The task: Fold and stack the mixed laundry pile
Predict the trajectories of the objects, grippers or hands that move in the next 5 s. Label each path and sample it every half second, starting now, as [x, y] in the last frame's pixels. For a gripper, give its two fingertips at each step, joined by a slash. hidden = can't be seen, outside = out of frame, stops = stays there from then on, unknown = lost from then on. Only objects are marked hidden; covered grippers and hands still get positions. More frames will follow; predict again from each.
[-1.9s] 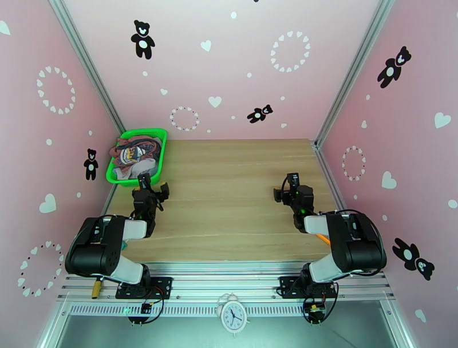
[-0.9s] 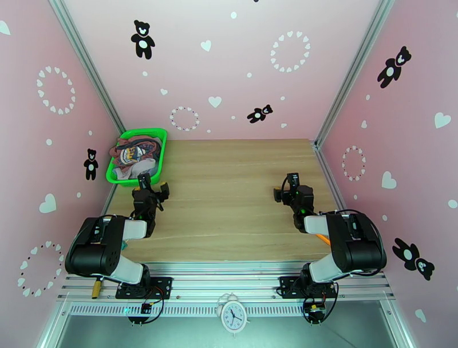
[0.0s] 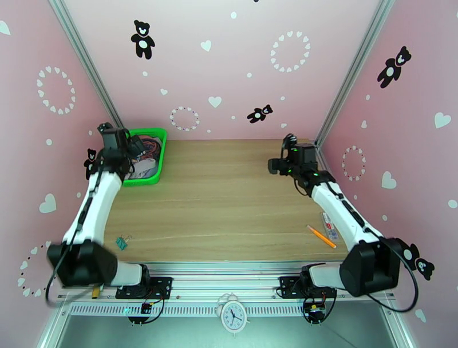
maroon printed tank top: [135, 153] [135, 153] [149, 157] [174, 166] [199, 174] [210, 190] [213, 196] [213, 196] [214, 193] [223, 160] [229, 160]
left gripper: [123, 155]/[144, 148] [130, 156]/[148, 152] [146, 159]/[161, 156] [171, 162]/[180, 160] [196, 165]/[200, 164] [219, 189]/[230, 189] [196, 183]/[210, 183] [186, 180]/[196, 180] [190, 180]/[195, 180] [190, 145]/[193, 145] [188, 155]/[191, 155]
right gripper: [271, 165]/[295, 165] [260, 179]/[279, 179] [257, 184]/[276, 184] [259, 185]/[279, 185] [261, 187]/[282, 187] [267, 189]/[288, 189] [250, 184]/[268, 183] [230, 183]/[243, 182] [233, 177]/[239, 177] [252, 142]/[254, 142] [258, 158]/[261, 159]

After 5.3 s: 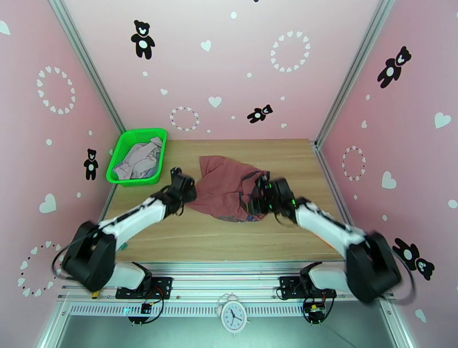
maroon printed tank top: [228, 189] [228, 190] [228, 190] [228, 189] [228, 188] [230, 188] [230, 192] [231, 192] [231, 191] [232, 191] [238, 167]
left gripper: [187, 199]/[190, 198] [185, 193]/[192, 191] [182, 192]/[193, 187] [183, 198]/[190, 194] [182, 198]/[185, 197] [179, 200]/[182, 198] [176, 203]/[179, 200] [176, 202]/[179, 200] [175, 200]/[178, 198] [175, 198]/[178, 197] [180, 190]/[186, 187]
right gripper: [252, 207]/[255, 208] [254, 204]/[261, 207] [246, 198]/[257, 204] [241, 201]/[249, 206] [240, 201]/[243, 203] [261, 208]/[264, 210] [271, 221]/[278, 224] [263, 206]/[276, 210] [262, 190]/[270, 192] [261, 173]/[264, 174] [288, 151]/[293, 153]

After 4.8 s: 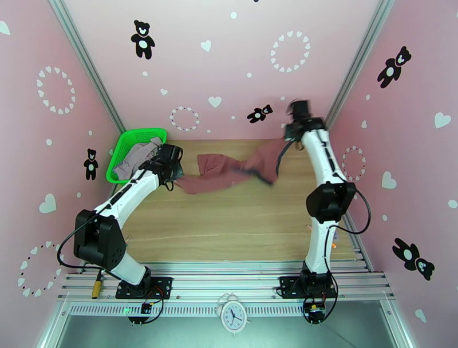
maroon printed tank top: [238, 167] [238, 168] [238, 168] [238, 169] [226, 171] [227, 169] [225, 173] [230, 162] [236, 145] [222, 166] [214, 183]
left gripper: [175, 181]/[178, 180] [188, 203]/[198, 199] [188, 204]/[199, 200] [188, 199]/[192, 197] [180, 177]/[182, 175] [176, 157]/[179, 156] [162, 149]/[165, 148] [183, 124]/[186, 123] [191, 133]/[194, 132] [185, 181]/[188, 181] [183, 200]/[186, 200]
right gripper: [288, 138]/[291, 139] [288, 171]/[296, 173] [242, 184]/[255, 185] [239, 186]/[245, 187] [249, 174]/[252, 175] [263, 156]/[266, 156] [293, 148]/[295, 150] [291, 126]/[294, 127] [287, 137]/[290, 138] [264, 184]/[273, 187] [260, 201]/[270, 205]

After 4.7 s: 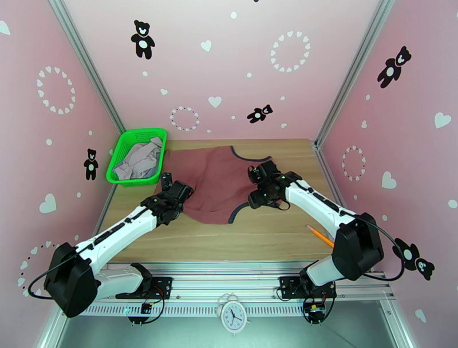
maroon printed tank top: [214, 182] [214, 184] [216, 183] [221, 176] [224, 159] [227, 143] [229, 134] [230, 173] [229, 181] [233, 161] [232, 171]
left gripper: [183, 200]/[186, 200] [183, 200]/[186, 200] [183, 198]/[186, 197] [183, 187]/[186, 186] [181, 160]/[184, 159] [179, 132]/[182, 132] [179, 120]/[182, 119] [188, 191]/[191, 190] [187, 198]/[190, 197] [176, 149]/[179, 149] [174, 126]/[177, 125]
right gripper: [252, 202]/[263, 205] [265, 201]/[273, 205] [277, 196]/[282, 200] [286, 180]/[289, 183] [297, 154]/[300, 156] [308, 127]/[310, 129] [314, 115]/[317, 117] [297, 186]/[300, 188] [298, 188]/[301, 190] [312, 128]/[314, 130] [311, 129]/[314, 130]

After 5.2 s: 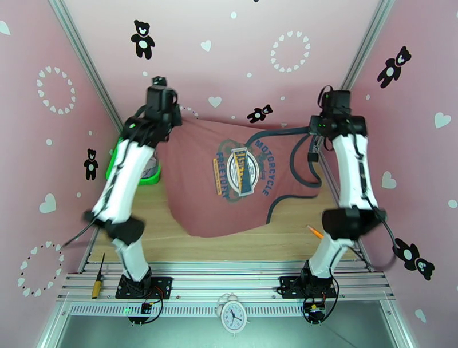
maroon printed tank top: [232, 174] [234, 157] [234, 156] [229, 173] [221, 142] [232, 147] [220, 183] [218, 189] [218, 190] [218, 191] [234, 190]
left gripper: [174, 120]/[177, 119] [174, 139]/[177, 139] [174, 161]/[177, 161] [175, 163]/[178, 163] [173, 117]/[176, 116] [176, 165]/[179, 164] [175, 204]/[178, 202] [174, 218]/[176, 216] [169, 229]/[183, 222] [164, 214]/[180, 207] [171, 210]/[185, 204]
right gripper: [311, 129]/[313, 130] [308, 134]/[311, 135] [304, 138]/[307, 139] [301, 131]/[304, 133] [301, 111]/[304, 113] [295, 129]/[298, 130] [290, 186]/[293, 187] [289, 200]/[296, 204] [276, 177]/[286, 182] [271, 178]/[278, 181] [288, 180]/[293, 182]

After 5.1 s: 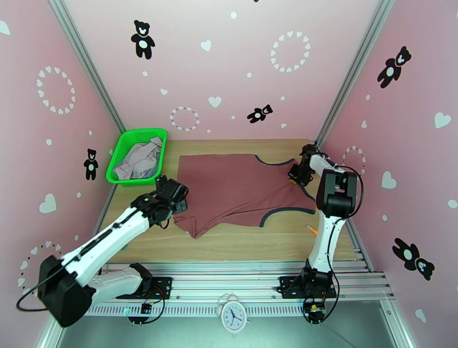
left gripper: [172, 210]/[186, 204] [185, 213]/[200, 211] [189, 218]/[200, 216] [192, 223]/[200, 221] [190, 222]/[194, 220] [185, 222]/[189, 220] [181, 221]/[184, 220] [182, 222]/[184, 221] [182, 223]/[185, 221] [181, 225]/[184, 223] [183, 236]/[186, 234]
right gripper: [291, 180]/[296, 183] [293, 182]/[298, 185] [287, 187]/[296, 192] [281, 191]/[294, 198] [265, 200]/[280, 203] [260, 206]/[274, 211] [254, 212]/[268, 218] [255, 219]/[262, 229] [256, 222]/[259, 235] [259, 227]/[260, 230] [264, 233]/[266, 236]

